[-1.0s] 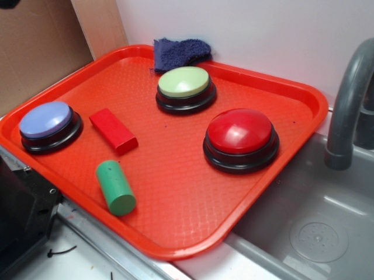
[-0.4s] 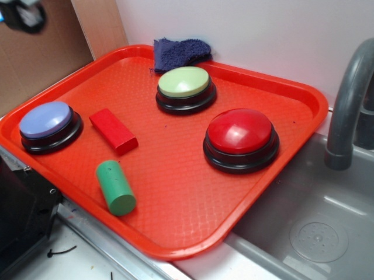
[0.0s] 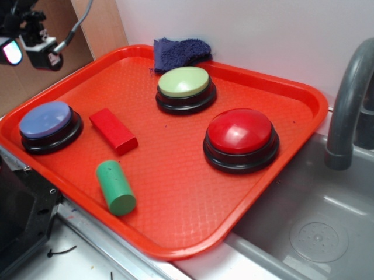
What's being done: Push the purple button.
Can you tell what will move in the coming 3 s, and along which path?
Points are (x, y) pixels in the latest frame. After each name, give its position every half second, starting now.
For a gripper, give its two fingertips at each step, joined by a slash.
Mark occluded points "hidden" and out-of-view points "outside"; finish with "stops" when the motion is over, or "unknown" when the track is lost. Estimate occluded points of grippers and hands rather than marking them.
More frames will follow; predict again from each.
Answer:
robot's right gripper: (16, 63)/(51, 68) (18, 92)/(51, 97) (32, 109)/(66, 116) (40, 108)/(72, 116) (41, 83)/(74, 91) (36, 63)/(70, 70) (32, 46)/(65, 52)

